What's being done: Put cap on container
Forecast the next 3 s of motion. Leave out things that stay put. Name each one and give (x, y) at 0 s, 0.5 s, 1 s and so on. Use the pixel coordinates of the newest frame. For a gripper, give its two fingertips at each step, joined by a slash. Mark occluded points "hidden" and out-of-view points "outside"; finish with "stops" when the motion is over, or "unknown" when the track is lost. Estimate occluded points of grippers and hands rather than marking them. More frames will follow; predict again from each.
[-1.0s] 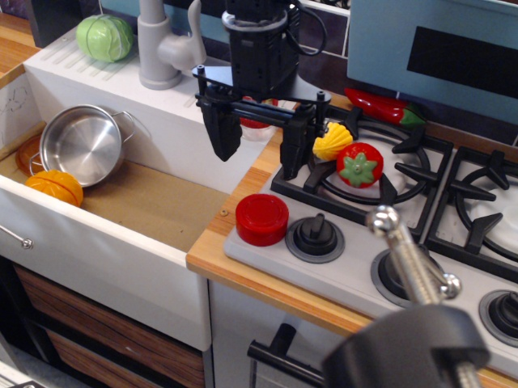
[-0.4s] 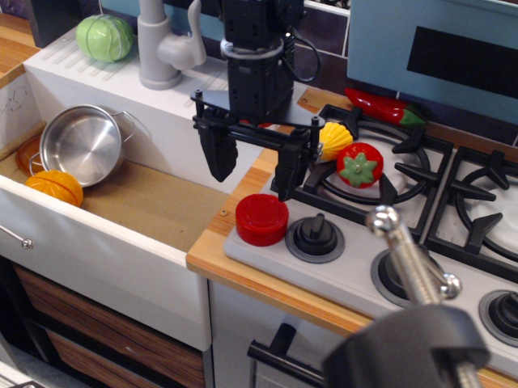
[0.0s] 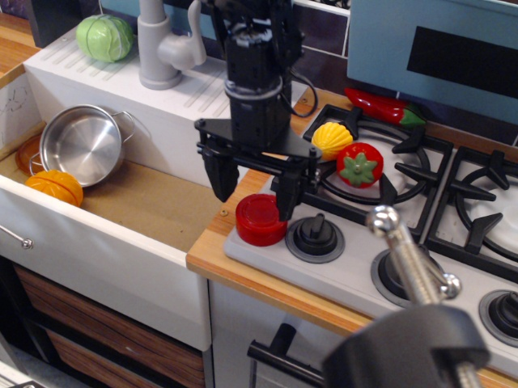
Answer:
red cap: (261, 219) (259, 218) (280, 164) (265, 103) (251, 41) (254, 41) (256, 44)
black gripper: (223, 201)/(283, 221) (230, 213)/(287, 231) (255, 158)/(309, 177) (242, 98)/(294, 116) (230, 38)/(278, 56) (232, 39)/(281, 55) (232, 42)/(283, 57)

